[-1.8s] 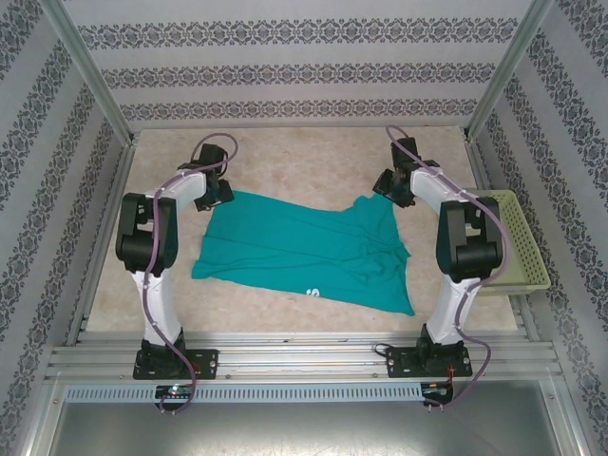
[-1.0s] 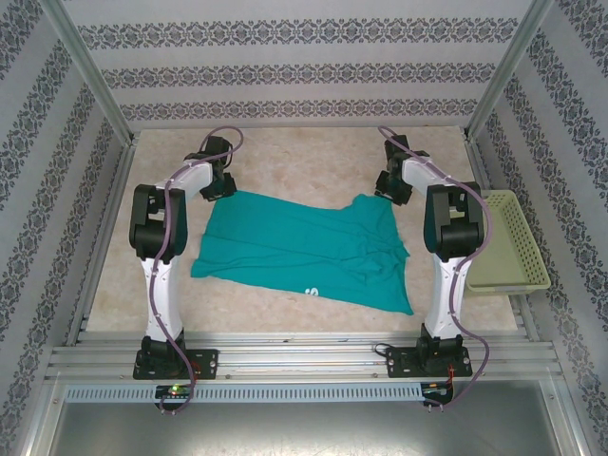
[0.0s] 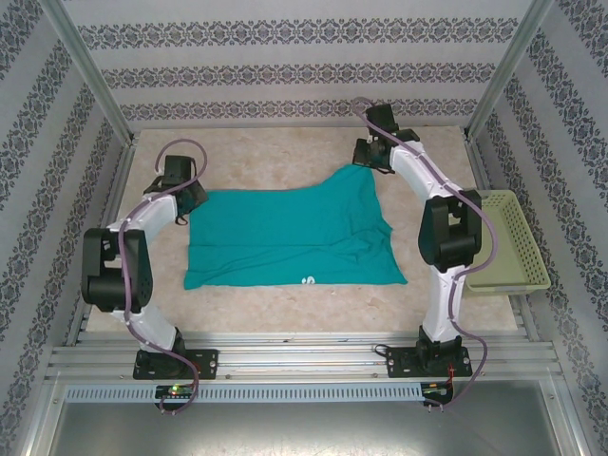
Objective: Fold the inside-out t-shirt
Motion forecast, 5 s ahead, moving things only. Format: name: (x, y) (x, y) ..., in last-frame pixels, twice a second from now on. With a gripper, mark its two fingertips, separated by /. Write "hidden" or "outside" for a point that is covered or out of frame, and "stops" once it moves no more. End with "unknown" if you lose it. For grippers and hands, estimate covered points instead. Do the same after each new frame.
teal t-shirt: (298, 235) (293, 244) (292, 250) (292, 257) (292, 260) (291, 257) (291, 256) (290, 254) (302, 254) (316, 254) (327, 245)
robot's left gripper: (191, 198)/(191, 198) (184, 215)/(184, 215) (180, 242)/(180, 241) (174, 265)/(185, 254) (198, 249)/(213, 239) (198, 264)/(214, 252) (192, 255)/(215, 237) (198, 264)/(221, 246) (197, 263)/(220, 245) (198, 265)/(225, 249) (222, 268)/(242, 259)
robot's right gripper: (365, 159)/(365, 159) (369, 195)/(369, 195) (375, 232)/(375, 232) (374, 245)/(389, 248) (350, 229)/(365, 232) (363, 235)/(376, 241) (367, 223)/(394, 235) (359, 245)/(383, 254) (358, 244)/(362, 245) (393, 235)/(394, 235) (390, 209)/(391, 209)

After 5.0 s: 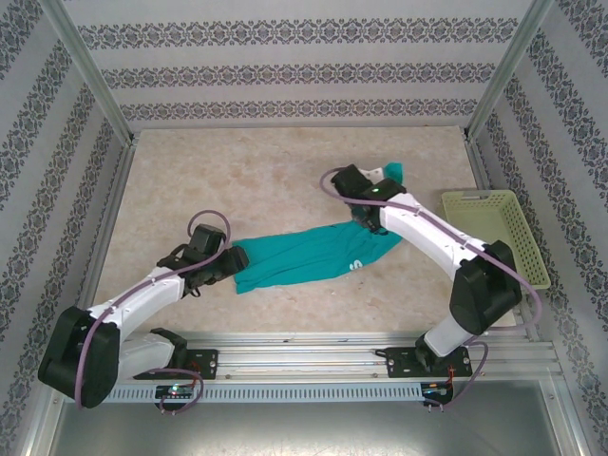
teal t-shirt: (328, 244) (298, 253) (283, 262) (278, 265) (276, 266) (275, 265) (277, 264) (287, 259) (296, 259) stops
robot's left gripper: (223, 268)/(242, 259) (223, 273)/(238, 265) (227, 274)/(236, 270) (228, 273)/(234, 270) (226, 273)/(236, 267) (221, 256)/(239, 249) (240, 262)/(255, 260) (241, 262)/(244, 261) (258, 229)/(278, 229) (273, 241)/(288, 244) (228, 236)/(240, 233)
robot's right gripper: (387, 208)/(389, 208) (315, 229)/(316, 228) (283, 237)/(284, 237) (263, 246)/(264, 246) (243, 250)/(258, 248) (278, 222)/(296, 220) (290, 237)/(304, 236) (323, 251)/(330, 253) (321, 264)/(332, 267) (328, 250)/(339, 254) (326, 264)/(338, 268)

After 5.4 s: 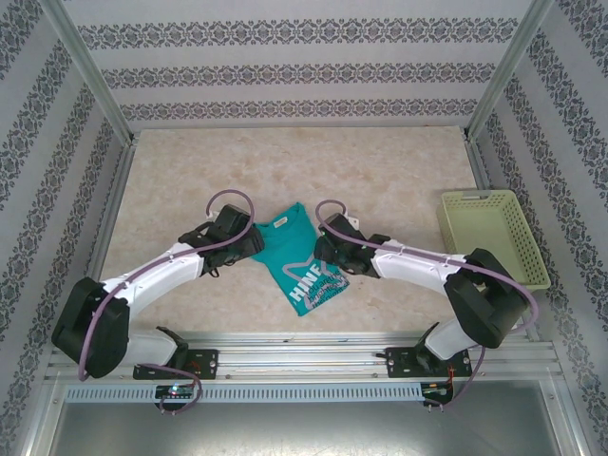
teal t-shirt: (296, 259) (302, 258) (302, 256) (295, 253) (293, 255) (292, 256) (295, 237) (300, 212) (310, 246) stops
robot's left gripper: (233, 249)/(256, 241) (260, 250)/(270, 245) (278, 229)/(279, 229) (258, 238)/(269, 232) (258, 234)/(268, 228) (270, 227)/(272, 226) (271, 210)/(272, 209) (274, 174)/(275, 174) (295, 260)/(296, 260) (292, 245)/(293, 245) (286, 246)/(293, 242)
robot's right gripper: (322, 249)/(337, 252) (304, 223)/(325, 226) (306, 229)/(315, 230) (307, 229)/(322, 231) (299, 215)/(315, 218) (295, 223)/(298, 223) (311, 203)/(312, 203) (313, 163)/(314, 163) (327, 243)/(327, 243) (328, 234)/(328, 234) (327, 233)/(331, 234)

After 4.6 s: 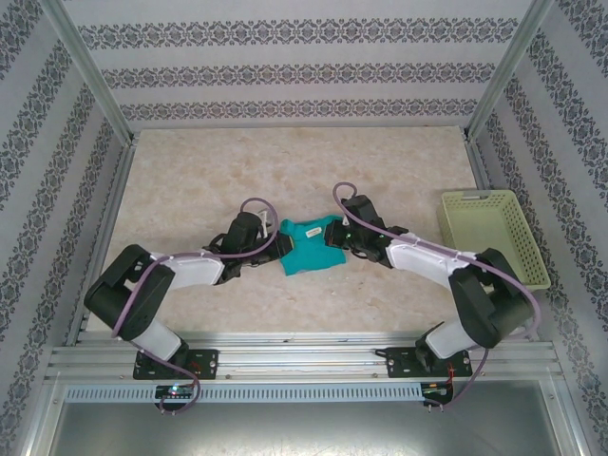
teal t-shirt: (311, 245) (311, 244) (309, 244) (309, 244) (309, 243) (310, 241) (311, 240) (313, 236) (328, 213) (355, 182) (375, 173)
robot's left gripper: (290, 244)/(291, 243) (285, 245)/(293, 240) (270, 236)/(282, 228) (277, 230)/(285, 227) (274, 230)/(281, 227) (269, 246)/(280, 239) (288, 238)/(291, 236) (276, 239)/(287, 229) (237, 235)/(259, 219) (219, 235)/(244, 224) (211, 240)/(239, 231)
robot's right gripper: (327, 233)/(328, 233) (326, 231)/(333, 233) (333, 216)/(351, 220) (319, 226)/(336, 226) (323, 219)/(344, 221) (303, 233)/(330, 230) (310, 237)/(336, 237) (304, 249)/(334, 244) (317, 223)/(346, 221) (347, 192)/(372, 191) (382, 177)/(408, 177)

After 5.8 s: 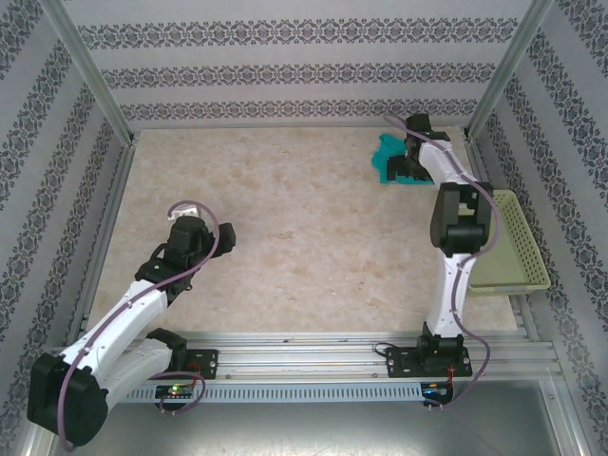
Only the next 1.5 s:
robot's left gripper: (192, 237)/(225, 229) (168, 218)/(204, 214) (170, 223)/(204, 220) (178, 216)/(211, 215)
robot's right gripper: (396, 176)/(426, 177) (385, 201)/(418, 204) (390, 208)/(424, 207) (393, 210)/(425, 211)

